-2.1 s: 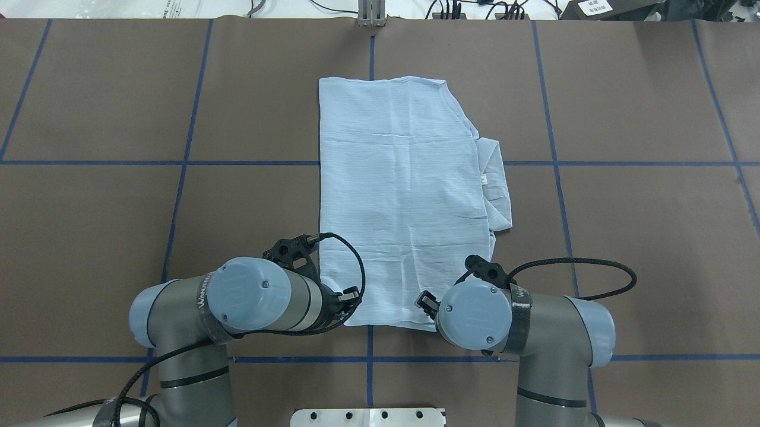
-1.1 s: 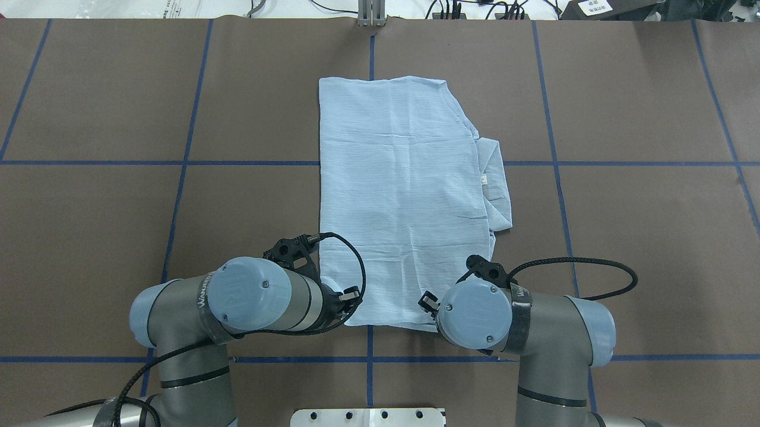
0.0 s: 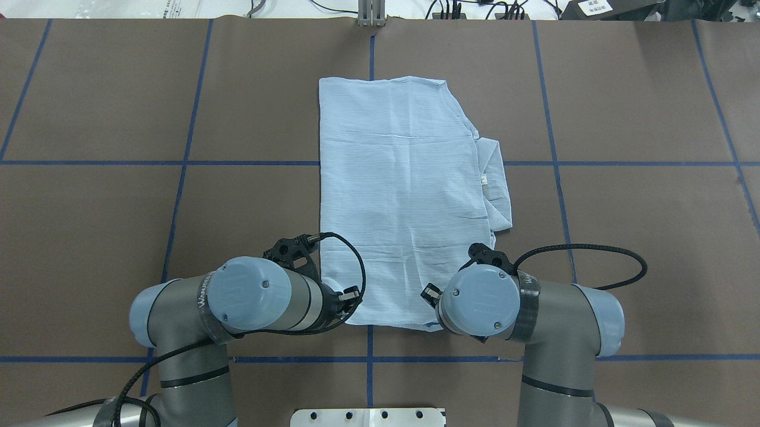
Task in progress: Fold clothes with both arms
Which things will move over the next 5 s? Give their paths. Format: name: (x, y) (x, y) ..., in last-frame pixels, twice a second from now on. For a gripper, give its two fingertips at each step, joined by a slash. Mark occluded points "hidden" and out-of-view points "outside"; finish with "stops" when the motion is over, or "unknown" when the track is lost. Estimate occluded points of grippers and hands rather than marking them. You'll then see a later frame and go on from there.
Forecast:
light blue shirt: (406, 203) (406, 203) (403, 227) (401, 243) (399, 251) (397, 259) (394, 262) (392, 255) (390, 251) stops
robot's left gripper: (343, 311)/(343, 311) (344, 310)/(344, 310) (334, 321)/(334, 321) (321, 361)/(322, 361) (312, 387)/(312, 387) (315, 320)/(316, 320) (314, 231)/(315, 231) (319, 198)/(319, 198) (320, 189)/(320, 189) stops
robot's right gripper: (449, 314)/(451, 316) (445, 312)/(445, 313) (437, 325)/(437, 326) (422, 385)/(423, 386) (423, 401)/(424, 401) (424, 326)/(425, 327) (425, 253)/(426, 253) (425, 205)/(426, 206) (415, 185)/(416, 186) (411, 175)/(411, 175) (408, 169)/(409, 170)

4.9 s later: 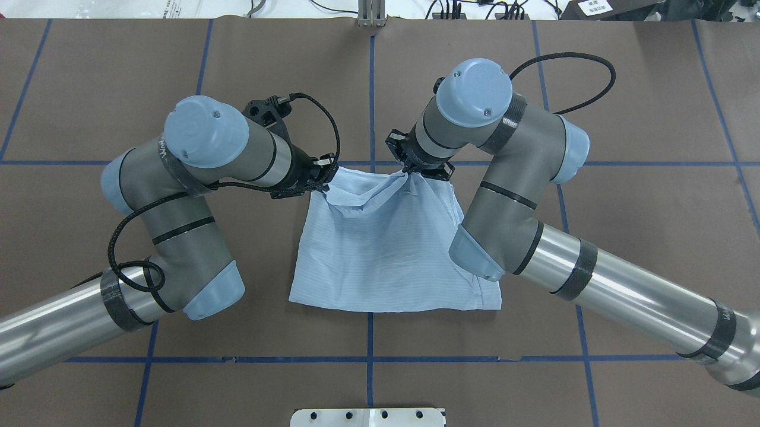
robot's left gripper: (324, 186)/(325, 185) (309, 183)/(332, 172) (283, 169)/(323, 150) (207, 125)/(249, 118) (77, 91)/(122, 100) outside outside outside outside outside outside
robot's right gripper: (408, 170)/(409, 170) (402, 161)/(422, 174) (403, 149)/(442, 171) (475, 128)/(517, 136) (589, 118)/(632, 115) (723, 113)/outside outside outside outside outside outside

